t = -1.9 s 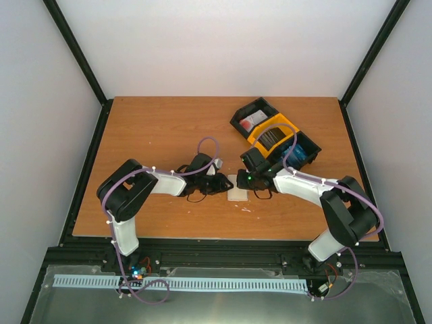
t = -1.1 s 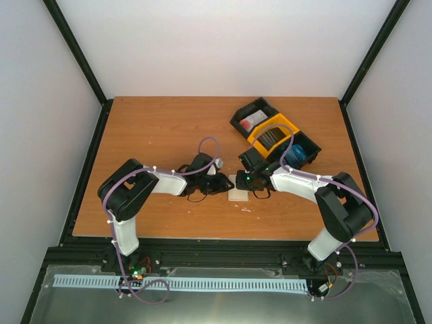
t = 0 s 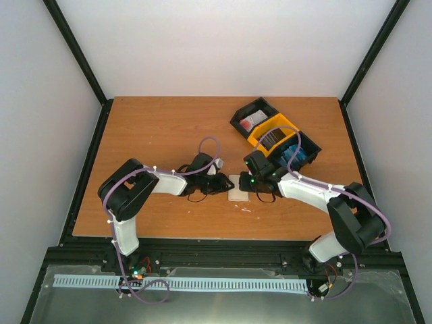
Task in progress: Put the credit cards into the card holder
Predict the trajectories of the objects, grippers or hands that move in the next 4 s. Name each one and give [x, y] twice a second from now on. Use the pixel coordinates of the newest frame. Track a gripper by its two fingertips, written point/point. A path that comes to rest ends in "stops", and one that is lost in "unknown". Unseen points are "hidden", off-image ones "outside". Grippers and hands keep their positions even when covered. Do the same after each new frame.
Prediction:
robot's left gripper: [229, 188]/[233, 187] [229, 188]/[234, 187] [229, 188]/[234, 187] [229, 188]/[234, 187] [229, 188]/[234, 187] [229, 188]/[234, 187] [229, 188]/[234, 187] [229, 188]/[234, 186] [207, 176]/[221, 173]
robot's right gripper: [241, 183]/[244, 183] [242, 188]/[246, 188] [242, 184]/[245, 185] [242, 185]/[245, 185] [241, 186]/[242, 186] [240, 186]/[241, 186] [239, 186]/[240, 186] [239, 185]/[241, 185] [262, 165]/[275, 166]

